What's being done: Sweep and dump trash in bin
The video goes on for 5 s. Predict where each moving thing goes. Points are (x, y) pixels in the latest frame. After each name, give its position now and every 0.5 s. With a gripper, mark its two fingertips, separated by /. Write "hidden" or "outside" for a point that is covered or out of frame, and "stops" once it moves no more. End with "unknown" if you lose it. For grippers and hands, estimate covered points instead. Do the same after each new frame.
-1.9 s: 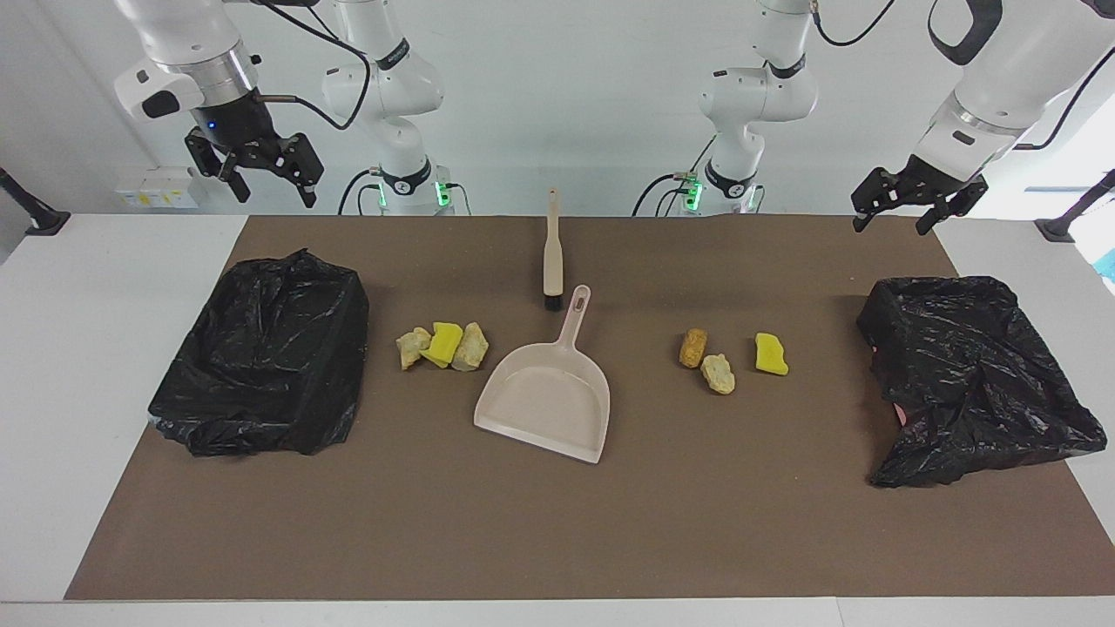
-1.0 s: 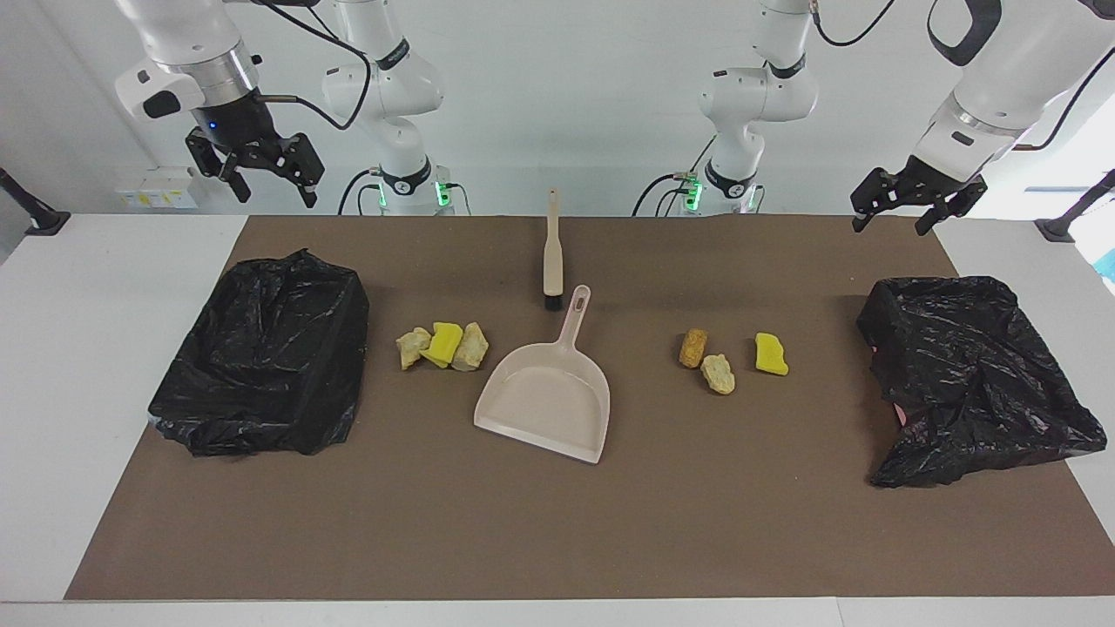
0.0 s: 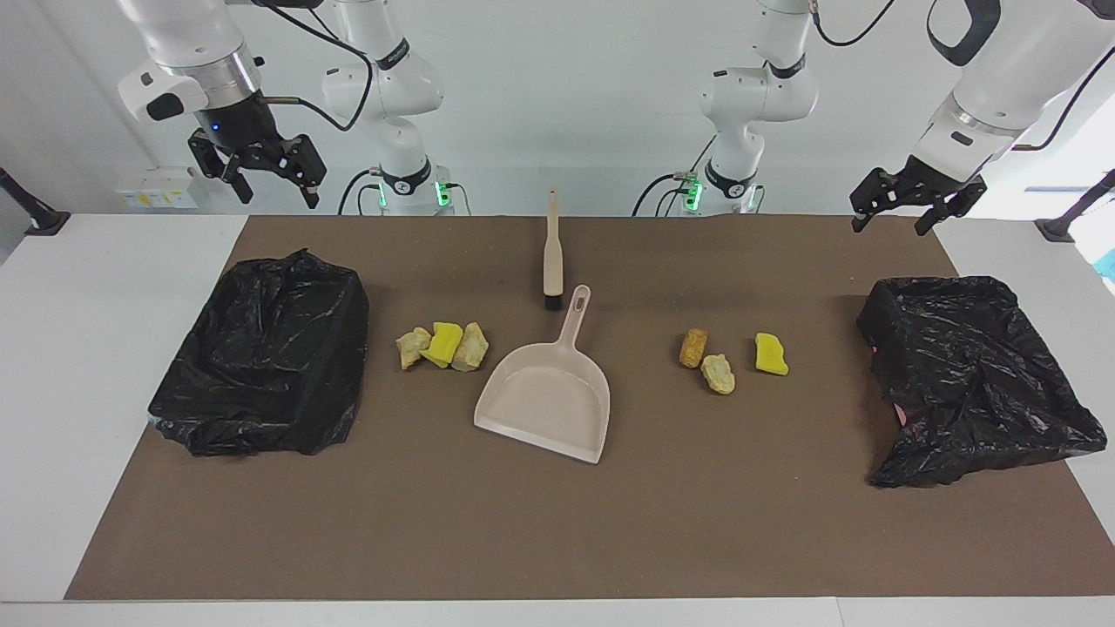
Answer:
beige hand brush: (552, 254) (552, 254) (552, 254) (552, 254) (552, 254) (552, 254) (552, 254) (552, 254) (552, 254) (575, 256) (638, 279)
robot's left gripper: (858, 228)/(917, 230) (820, 226)/(878, 232) (742, 222)/(799, 225) (657, 223)/(709, 225) (586, 220)/(632, 224) (547, 215)/(589, 221) (537, 209)/(577, 215) (537, 221)/(576, 226) (546, 225)/(567, 228) (567, 224)/(578, 225) (616, 238)/(628, 236)

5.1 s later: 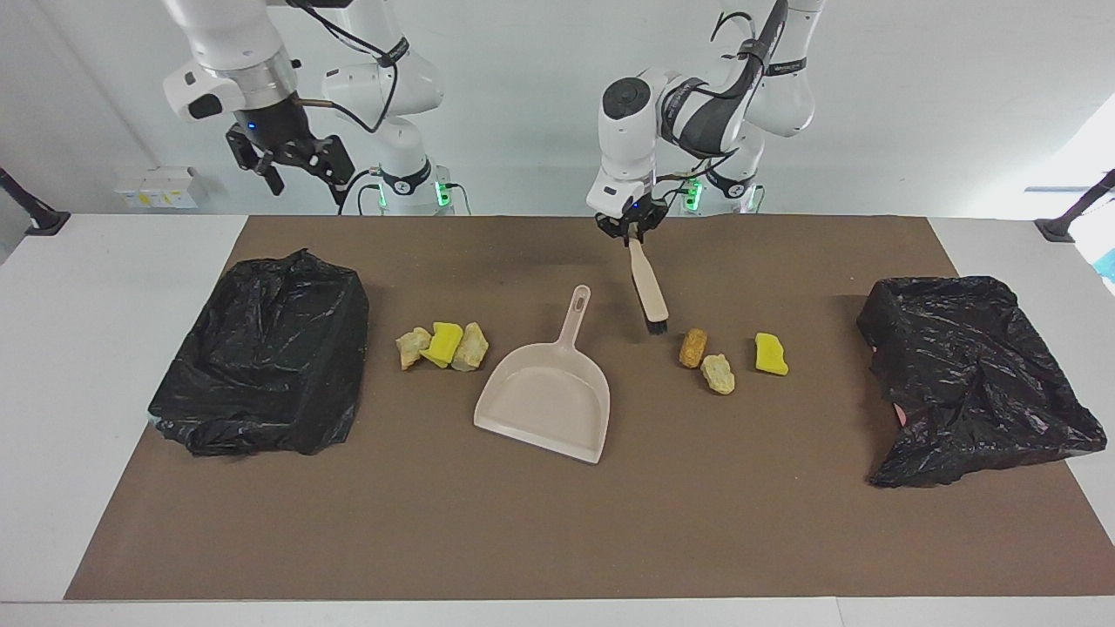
beige hand brush: (646, 282) (666, 296) (737, 327) (806, 353) (831, 359) (811, 353) (751, 338) (771, 342) (788, 348) (769, 350) (751, 350)
beige dustpan: (547, 390) (547, 390) (547, 390) (547, 390) (547, 390) (547, 390) (549, 388) (570, 363) (576, 340) stops
yellow sponge piece: (770, 354) (770, 354) (770, 354) (770, 354) (770, 354) (770, 353) (723, 347) (728, 347) (737, 350) (732, 350) (723, 356)
robot's left gripper: (624, 243)/(636, 240) (687, 269)/(699, 267) (742, 289)/(755, 289) (807, 304)/(821, 305) (816, 310)/(829, 312) (785, 299)/(797, 300) (736, 295)/(748, 294) (747, 299)/(759, 298) (772, 301)/(784, 300) (749, 305)/(761, 304) (719, 306)/(731, 305)
robot's right gripper: (278, 189)/(335, 198) (421, 281)/(471, 297) (502, 310)/(546, 330) (535, 314)/(578, 328) (541, 320)/(585, 332) (555, 320)/(586, 328) (562, 324)/(577, 328) (526, 301)/(541, 297) (506, 308)/(512, 296) (507, 339)/(507, 326) (517, 346)/(517, 333)

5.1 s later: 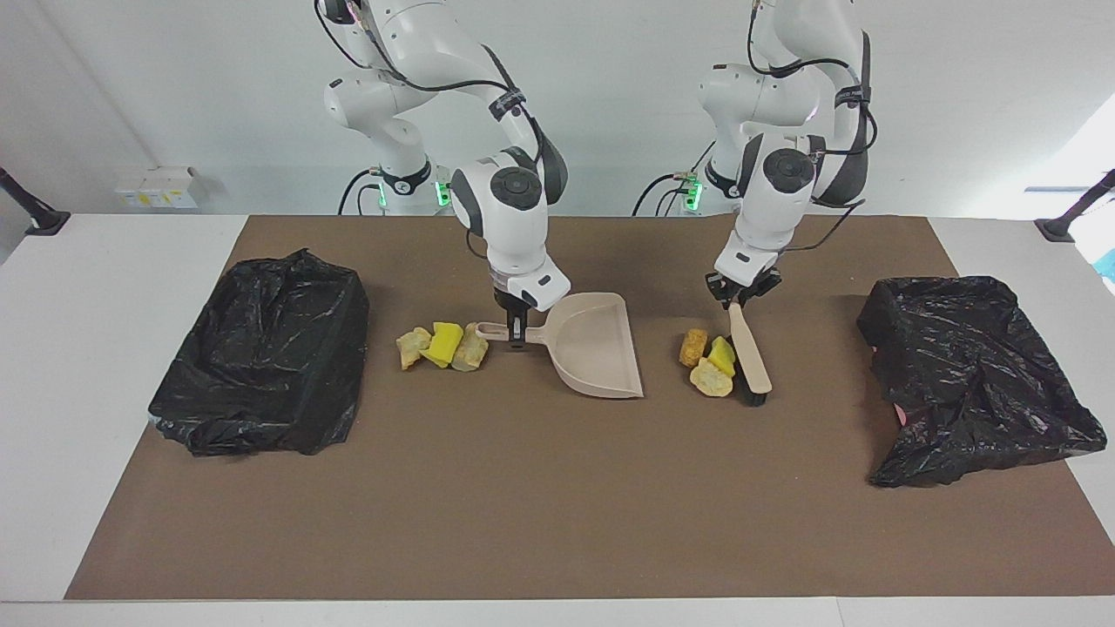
beige hand brush: (749, 350) (723, 350) (681, 340) (621, 308) (683, 305) (682, 303) (659, 288) (614, 264) stops
beige dustpan: (584, 343) (596, 343) (594, 345) (594, 345) (580, 345) (553, 332) (456, 294) (225, 271) (192, 271) (190, 276) (195, 283)
brown potato-like piece: (693, 347) (678, 348) (643, 340) (592, 334) (580, 334) (553, 319) (456, 278) (233, 252) (210, 255) (239, 274) (278, 297)
pale beige lump: (711, 378) (699, 385) (657, 374) (598, 354) (592, 355) (562, 341) (459, 302) (214, 276) (223, 281) (273, 310) (297, 341)
yellow sponge piece: (721, 357) (702, 359) (664, 341) (577, 322) (561, 324) (533, 309) (436, 266) (214, 234) (192, 236) (219, 253) (258, 276)
robot's left gripper: (715, 306)/(728, 305) (694, 306)/(706, 306) (629, 278)/(640, 280) (621, 270)/(633, 270) (665, 260)/(677, 259) (653, 251)/(665, 250) (613, 235)/(624, 233) (596, 234)/(611, 232) (614, 260)/(655, 253) (684, 304)/(729, 306) (757, 312)/(807, 313)
robot's right gripper: (518, 346)/(518, 333) (531, 337)/(533, 325) (530, 338)/(531, 325) (529, 338)/(531, 325) (513, 335)/(516, 323) (419, 278)/(425, 265) (270, 236)/(281, 222) (128, 218)/(145, 207) (97, 215)/(113, 204) (100, 219)/(116, 208) (97, 228)/(111, 216)

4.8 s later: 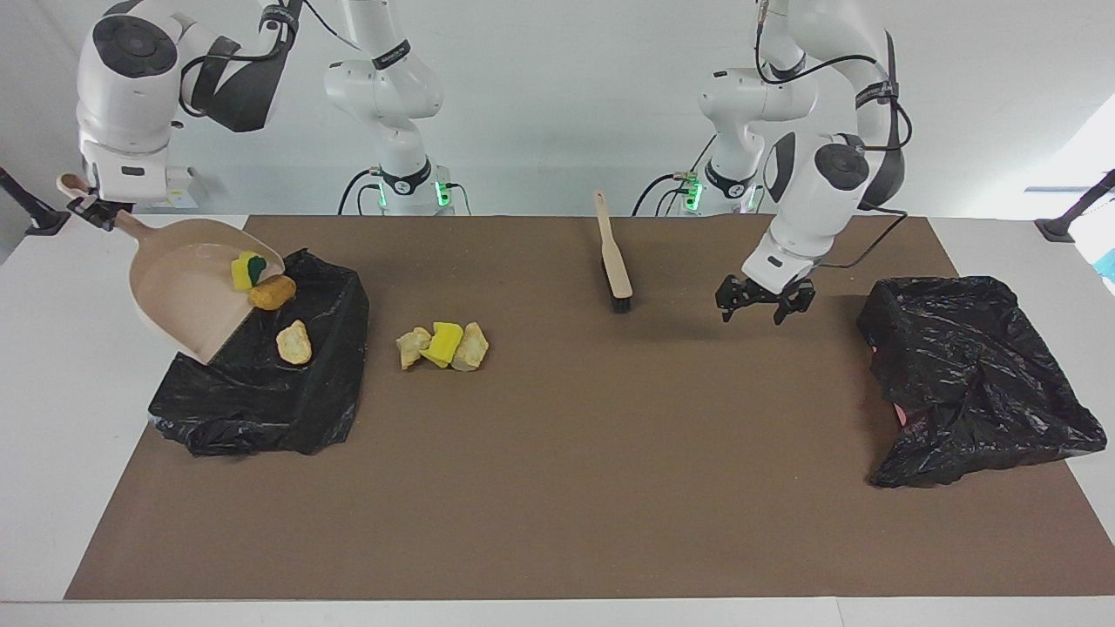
beige dustpan: (197, 282) (193, 285) (219, 268) (262, 261) (365, 298) (563, 408) (619, 421) stops
brown potato-like piece: (272, 291) (285, 306) (291, 312) hidden (291, 312) stops
yellow sponge piece: (249, 270) (269, 285) hidden hidden (268, 291) stops
robot's left gripper: (726, 319)/(773, 321) (775, 304)/(828, 306) (799, 302)/(852, 302) (840, 269)/(895, 266) (853, 236)/(909, 234) (860, 232)/(916, 229) (845, 229)/(903, 228) stops
robot's right gripper: (105, 225)/(120, 213) (96, 226)/(111, 214) (96, 171)/(114, 161) (240, 198)/(260, 191) (393, 246)/(412, 242) (541, 331)/(559, 330) (594, 350)/(611, 349) (602, 350)/(619, 349) (577, 322)/(627, 320) (571, 224)/(618, 219) (582, 225)/(623, 215)

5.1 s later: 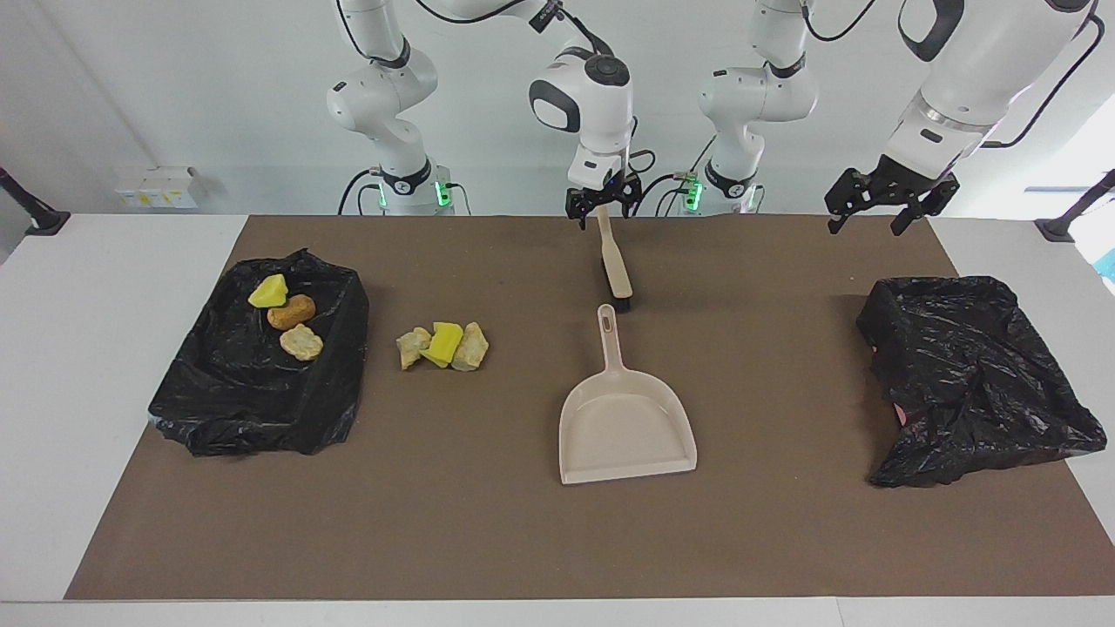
beige hand brush: (613, 258) (613, 258) (613, 258) (608, 261) (553, 253) (468, 270) (405, 309) (403, 326) (433, 326) (438, 321) (408, 303)
beige dustpan: (624, 416) (624, 416) (624, 416) (624, 416) (624, 416) (624, 416) (624, 416) (627, 418) (650, 429) (657, 430) (639, 413)
pale beige lump: (413, 347) (413, 347) (413, 347) (413, 347) (413, 347) (413, 347) (413, 347) (416, 346) (438, 345) (453, 345) (451, 345)
yellow sponge piece: (443, 343) (443, 343) (443, 343) (443, 343) (443, 343) (443, 343) (443, 343) (446, 343) (468, 342) stops
tan beige lump: (470, 347) (470, 347) (470, 347) (470, 347) (470, 347) (470, 347) (470, 347) (473, 346) (493, 342) stops
robot's left gripper: (837, 229)/(896, 230) (833, 229)/(892, 230) (795, 251)/(855, 256) (734, 295)/(792, 302) (665, 323)/(720, 326) (605, 333)/(656, 332) (584, 337)/(631, 334) (593, 343)/(621, 341) (629, 354)/(645, 354) (660, 345)/(676, 348) (690, 344)/(703, 354)
robot's right gripper: (583, 227)/(623, 217) (585, 225)/(622, 214) (589, 227)/(613, 220) (590, 232)/(601, 230) (537, 202)/(549, 201) (455, 227)/(469, 228) (398, 260)/(411, 261) (399, 279)/(412, 279) (426, 278)/(439, 278) (438, 270)/(451, 271) (410, 250)/(423, 252)

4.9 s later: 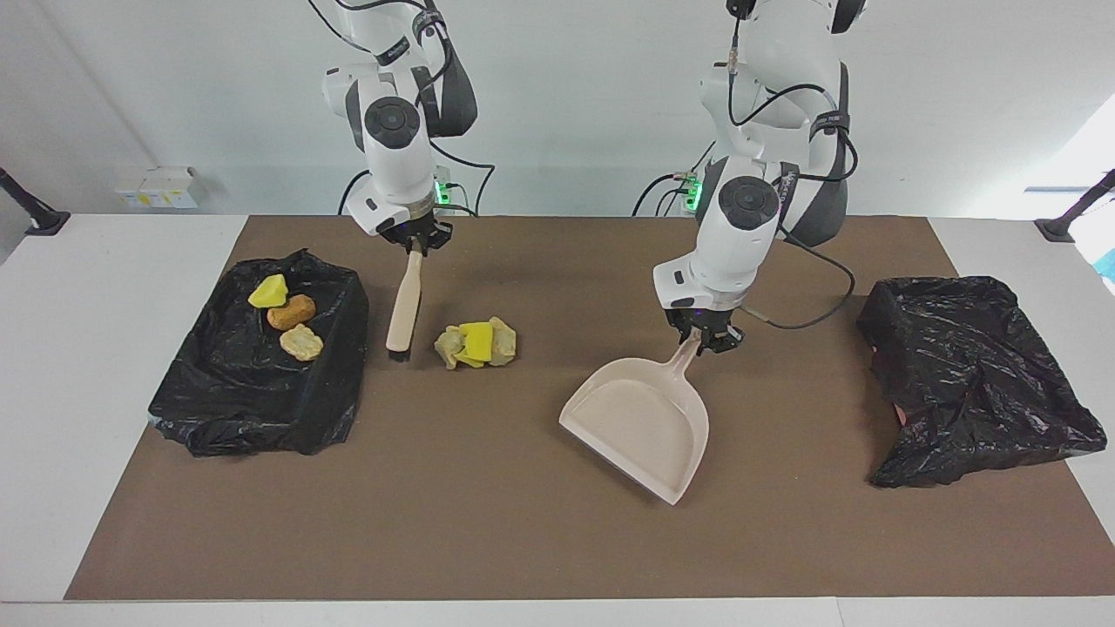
beige hand brush: (406, 303) (419, 306) (436, 309) (475, 314) (506, 302) (521, 282) (527, 253) (556, 244) (567, 250) stops
beige dustpan: (641, 418) (627, 387) (612, 358) (592, 340) (587, 339) (590, 346) (618, 358) (688, 357) (775, 345) (853, 329) (930, 322)
pale beige lump: (451, 345) (451, 345) (457, 345) (495, 347) (529, 348) (556, 352) (586, 361) (654, 356) (740, 343) (818, 327) (894, 321)
yellow sponge piece: (474, 343) (474, 343) (478, 343) (514, 341) (548, 343) (574, 345) (607, 359) (679, 357) (769, 346) (850, 329) (928, 321)
tan beige lump: (500, 341) (500, 341) (503, 341) (528, 337) (563, 341) (592, 348) (623, 360) (695, 359) (784, 349) (865, 337) (944, 329)
yellow sponge with green scouring side: (479, 340) (479, 340) (484, 338) (532, 337) (584, 347) (612, 348) (644, 362) (716, 365) (807, 355) (886, 339) (966, 328)
robot's left gripper: (685, 343)/(700, 352) (705, 347)/(713, 361) (686, 337)/(689, 351) (663, 313)/(666, 325) (658, 308)/(662, 320) (662, 321)/(666, 333) (683, 334)/(688, 346) (773, 342)/(779, 357) (869, 325)/(876, 341) (948, 315)/(956, 329) (1026, 296)/(1037, 310)
robot's right gripper: (412, 251)/(425, 253) (413, 253)/(425, 255) (442, 261)/(454, 263) (477, 266)/(489, 267) (533, 261)/(544, 261) (517, 234)/(530, 234) (517, 200)/(530, 201) (552, 202)/(564, 202) (558, 209)/(569, 208) (563, 217)/(575, 217) (559, 220)/(570, 220)

